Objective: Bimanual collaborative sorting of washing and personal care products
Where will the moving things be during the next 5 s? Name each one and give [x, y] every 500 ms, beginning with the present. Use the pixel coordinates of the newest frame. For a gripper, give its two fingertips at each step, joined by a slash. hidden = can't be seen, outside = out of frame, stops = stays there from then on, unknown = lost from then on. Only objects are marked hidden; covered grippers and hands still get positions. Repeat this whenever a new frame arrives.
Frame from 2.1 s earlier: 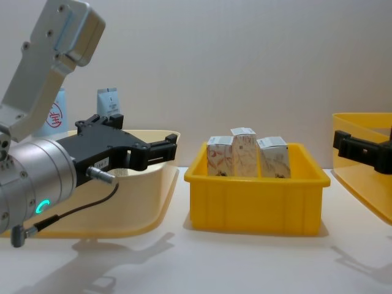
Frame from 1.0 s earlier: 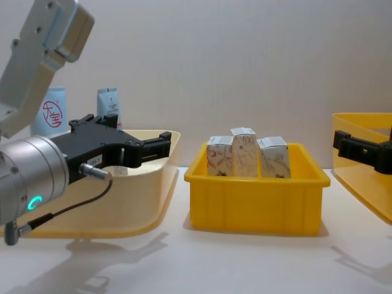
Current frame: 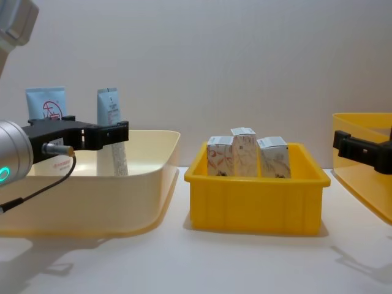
blue and white cleanser tube: [111, 140] [111, 140] [111, 140] [111, 140] [112, 140] [114, 140] [121, 140] [123, 140] [123, 140] [125, 139] [129, 115]
left gripper: [70, 123]/[125, 130] [76, 130]/[129, 133] [86, 132]/[136, 134] [92, 129]/[141, 131] [96, 129]/[144, 131] [103, 130]/[144, 132] [116, 131]/[137, 132] [122, 131]/[132, 132] [122, 131]/[132, 132] [123, 130]/[134, 131] [126, 104]/[136, 103]

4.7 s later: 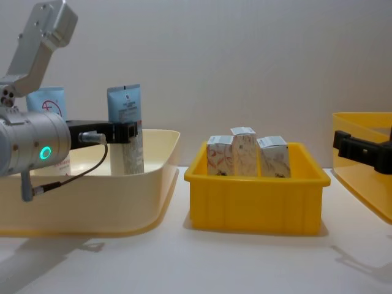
blue and white cleanser tube: [126, 138] [130, 100] [137, 59] [161, 20] [204, 12] [263, 22] [312, 38] [332, 47] [335, 52] stops
left gripper: [124, 129]/[135, 130] [127, 86]/[137, 85] [132, 42]/[143, 40] [153, 1]/[165, 0] [195, 0]/[209, 0] [253, 2]/[269, 1] [297, 11]/[314, 4] [318, 18]/[335, 8] [324, 21]/[341, 11] stops
right gripper: [338, 139]/[391, 133] [338, 139]/[391, 133] [338, 139]/[391, 133] [338, 139]/[391, 133] [338, 139]/[391, 133] [338, 139]/[391, 133] [337, 138]/[390, 131] [351, 152]/[391, 143] [365, 165]/[391, 155] outside outside

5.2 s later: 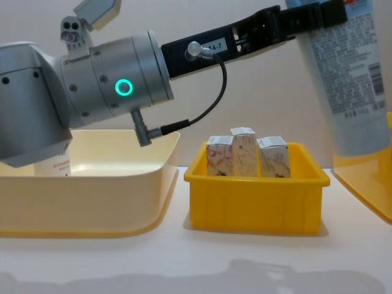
blue and white cleanser tube: [337, 52] [337, 52] [337, 52] [337, 52] [335, 55] [331, 57] [329, 59] [327, 60] [334, 61] [365, 64] [391, 66]
left gripper: [326, 21]/[344, 11] [326, 21]/[344, 11] [326, 21]/[344, 11] [326, 21]/[344, 11] [326, 21]/[343, 11] [326, 21]/[343, 10] [322, 22]/[349, 7] [318, 23]/[357, 4] [317, 23]/[360, 2] stops
right gripper: outside [391, 81]/[391, 83] [364, 74]/[383, 77] [321, 79]/[359, 82] [296, 89]/[338, 89] [289, 92]/[323, 92] [288, 93]/[317, 93] [288, 94]/[314, 94] [295, 96]/[321, 96] [331, 98]/[354, 98] [375, 99]/[391, 99]

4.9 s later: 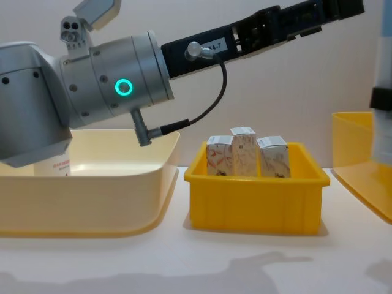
left gripper: [317, 23]/[360, 2] [317, 23]/[360, 2] [317, 23]/[360, 2] [317, 23]/[360, 2] [317, 23]/[360, 2] [317, 23]/[360, 2] [317, 23]/[360, 2] [317, 23]/[360, 2] [311, 33]/[354, 15] [291, 53]/[335, 41] [251, 80]/[298, 77]
right gripper: [375, 99]/[391, 99] outside outside outside [387, 103]/[391, 103] [381, 108]/[391, 108] [375, 113]/[391, 113] [380, 87]/[391, 87] [377, 81]/[391, 81] [369, 91]/[391, 90] [356, 111]/[391, 108]

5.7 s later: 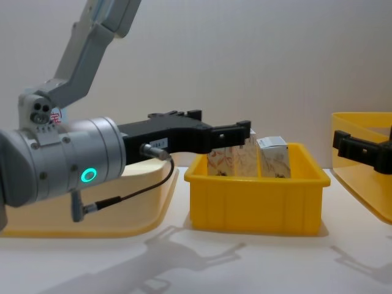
left gripper: [197, 118]/[247, 129] [157, 123]/[208, 140] [122, 121]/[176, 143] [118, 121]/[173, 143] stops
right gripper: [337, 139]/[391, 133] [338, 139]/[391, 133] [333, 145]/[388, 137] [314, 145]/[364, 135] [286, 143]/[334, 132] [267, 148]/[313, 134] [255, 155]/[300, 140] [249, 160]/[294, 144] [251, 162]/[293, 148] [258, 162]/[288, 152] [262, 157]/[287, 149]

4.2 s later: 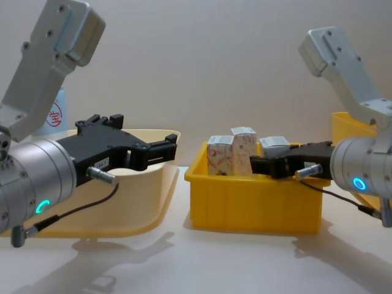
small white patterned carton: [276, 170] [275, 172] [276, 167] [288, 119] [324, 55] [380, 31] hidden hidden hidden hidden hidden
right gripper: [253, 163]/[292, 150] [262, 161]/[286, 153] [263, 155]/[287, 147] [274, 105]/[300, 100] [311, 39]/[336, 37] [375, 12]/[383, 12] outside outside outside outside outside

